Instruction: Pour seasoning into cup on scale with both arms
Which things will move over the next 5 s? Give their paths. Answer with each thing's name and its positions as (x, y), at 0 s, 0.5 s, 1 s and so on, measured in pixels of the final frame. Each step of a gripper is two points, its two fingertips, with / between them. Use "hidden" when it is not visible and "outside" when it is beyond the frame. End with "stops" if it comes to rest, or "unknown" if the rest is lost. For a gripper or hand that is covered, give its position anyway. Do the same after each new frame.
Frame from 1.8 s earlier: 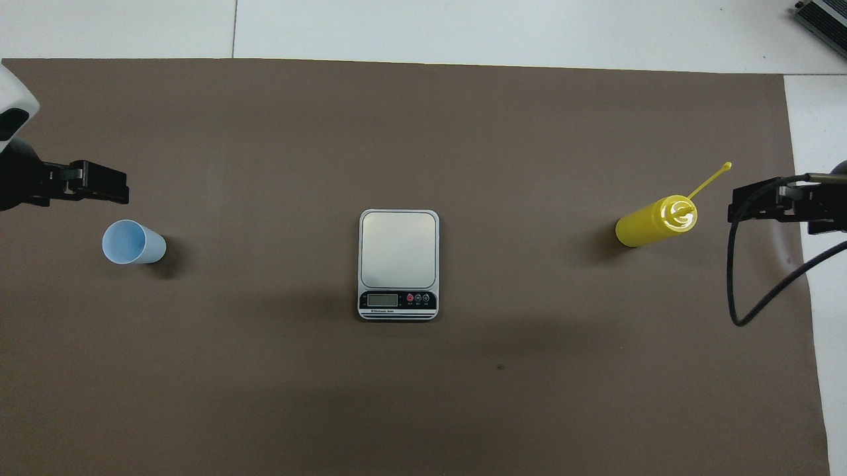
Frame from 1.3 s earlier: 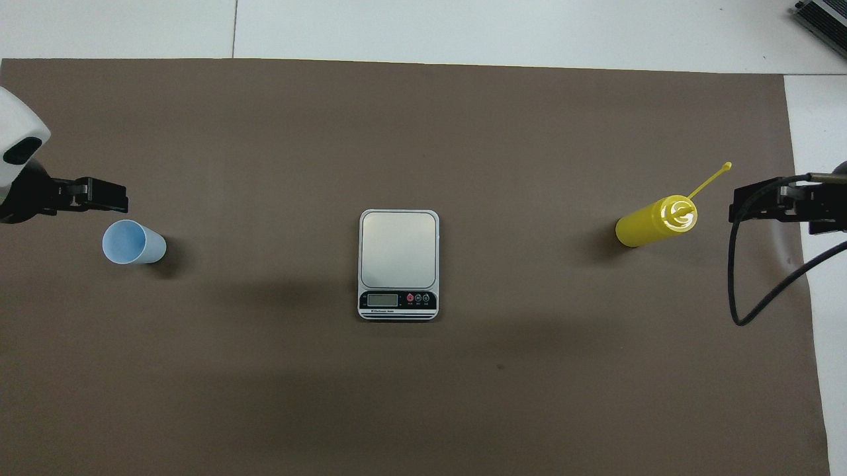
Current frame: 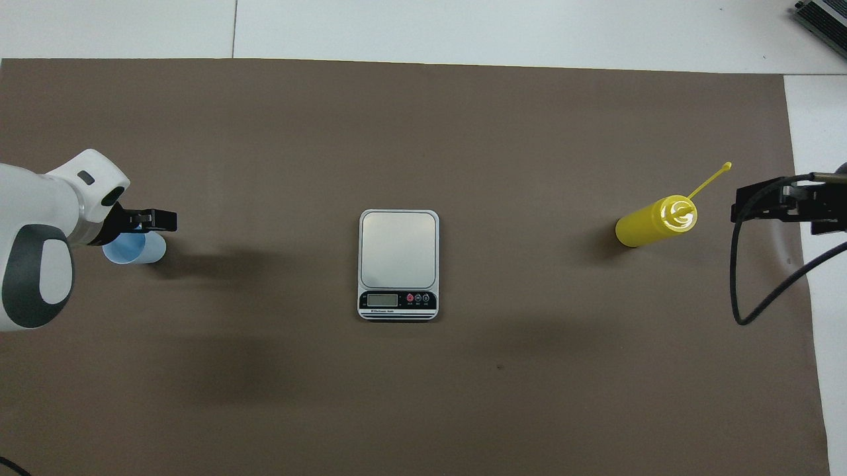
light blue cup: (134, 243) (134, 243) (134, 243) (134, 243) (134, 243) (134, 243) (135, 243) (136, 241) (135, 236) (152, 226) (216, 225)
robot's left gripper: (168, 221)/(115, 224) (175, 230)/(125, 234) (179, 237)/(130, 241) (181, 241)/(134, 244) (175, 240)/(142, 242) (166, 241)/(145, 242) (160, 240)/(151, 241) (154, 236)/(151, 236) (152, 232)/(150, 232) (171, 214)/(169, 214) (230, 212)/(228, 213)

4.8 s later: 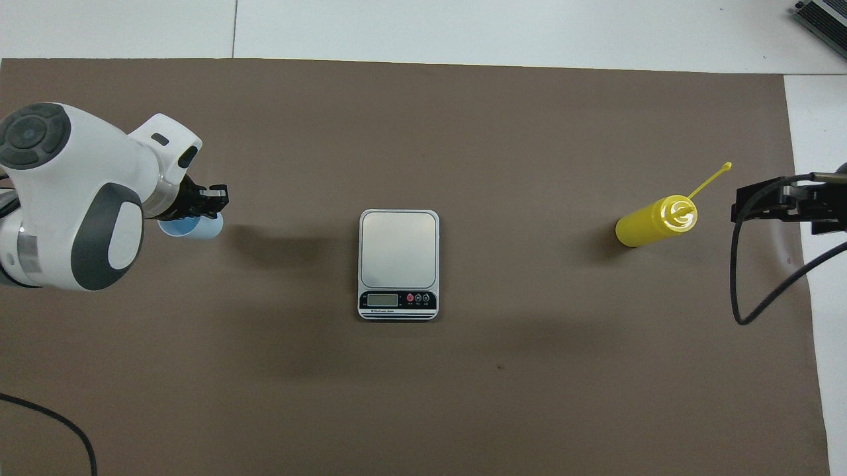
light blue cup: (189, 218) (266, 237) (319, 248) (345, 251) hidden hidden hidden hidden hidden hidden hidden
robot's left gripper: (208, 209)/(205, 210) (284, 226)/(282, 226) (335, 238)/(333, 239) (372, 242)/(370, 243) (397, 240)/(395, 241) (402, 240)/(400, 241) (403, 239)/(401, 240) (403, 235)/(401, 236) (415, 229)/(389, 241) (420, 220)/(384, 237) (397, 200)/(350, 225)

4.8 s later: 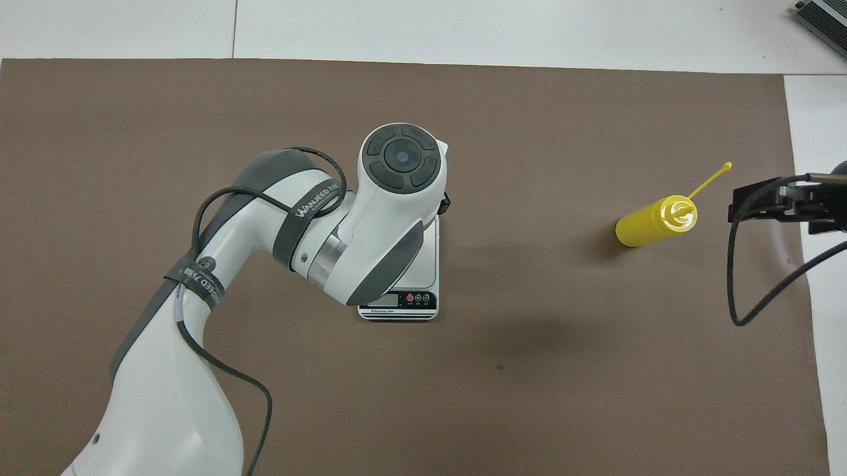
robot's left gripper: (418, 213)/(377, 234) (349, 194)/(293, 219) (184, 171)/(113, 189) (102, 183)/(27, 194) (106, 208)/(33, 219) (115, 202)/(43, 213) (127, 197)/(55, 206) (125, 185)/(53, 194) (112, 201)/(37, 210) (101, 203)/(25, 214) (87, 203)/(12, 216)
robot's right gripper: (812, 223)/(735, 213) (812, 223)/(735, 213) (809, 213)/(734, 211) (808, 212)/(742, 216) (796, 212)/(740, 226) (770, 210)/(725, 232) (759, 209)/(726, 238) (730, 209)/(703, 240) (711, 208)/(686, 240) (674, 211)/(655, 245) (658, 209)/(640, 243)

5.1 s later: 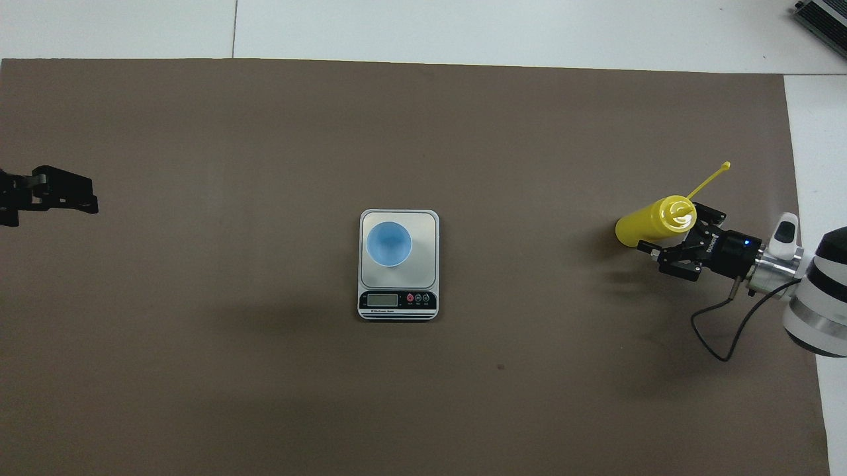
yellow squeeze bottle: (656, 222) (656, 222) (655, 218) (654, 217) (643, 199) (634, 185) (601, 172) (558, 172) (529, 178) (498, 195) (486, 203)
robot's right gripper: (658, 208)/(640, 241) (659, 204)/(641, 238) (652, 205)/(638, 230) (649, 205)/(637, 226) (638, 188)/(627, 211) (630, 174)/(619, 200) (597, 162)/(586, 190) (555, 162)/(544, 192) (527, 169)/(519, 201) (510, 178)/(505, 210) (485, 190)/(483, 221)

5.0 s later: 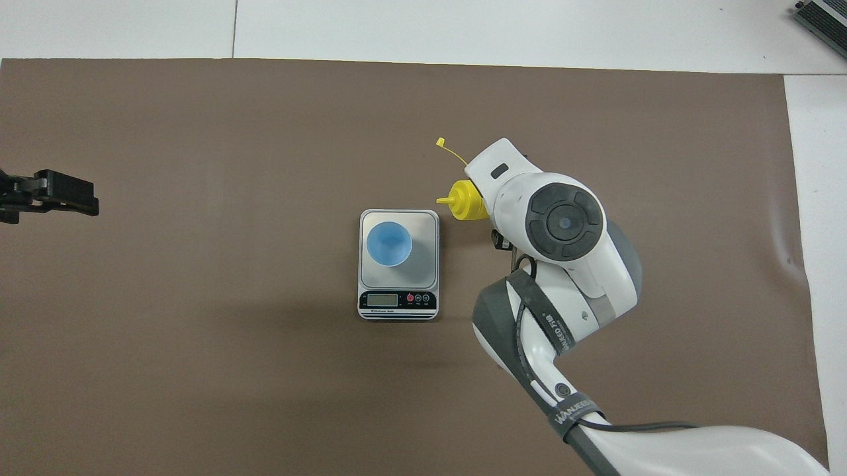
yellow squeeze bottle: (487, 202) (478, 212) (474, 211) (468, 210) (464, 210) (464, 216) (466, 220) (467, 220) (468, 220) (473, 213) (482, 200)
robot's right gripper: (487, 190)/(484, 220) (475, 196)/(475, 226) (473, 195)/(475, 225) (466, 196)/(470, 226) (460, 195)/(464, 222) (460, 203)/(464, 229) (465, 204)/(469, 229) (468, 203)/(471, 227) (465, 205)/(466, 229) (478, 196)/(472, 221) (495, 181)/(480, 205)

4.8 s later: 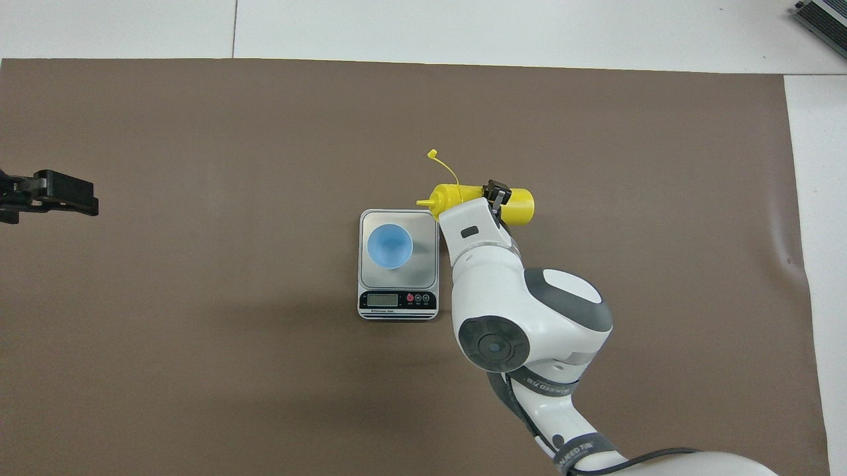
yellow squeeze bottle: (480, 205) (486, 189) (504, 173) (531, 156) (564, 150) (597, 165) (619, 189) (629, 206) (631, 213) (632, 219) (634, 224)
robot's left gripper: (88, 205)/(12, 213) (88, 205)/(12, 213) (88, 205)/(12, 213) (88, 205)/(12, 213) (88, 205)/(12, 213) (88, 205)/(12, 213) (88, 205)/(12, 213) (88, 205)/(12, 213) (88, 205)/(12, 213) (94, 206)/(18, 213) (169, 221)/(96, 232)
robot's right gripper: (488, 187)/(476, 212) (507, 172)/(488, 195) (510, 164)/(488, 186) (542, 145)/(519, 167) (573, 142)/(551, 165) (604, 158)/(584, 181) (622, 178)/(604, 200) (631, 195)/(614, 216) (632, 203)/(615, 222) (630, 207)/(612, 226) (641, 204)/(616, 230)

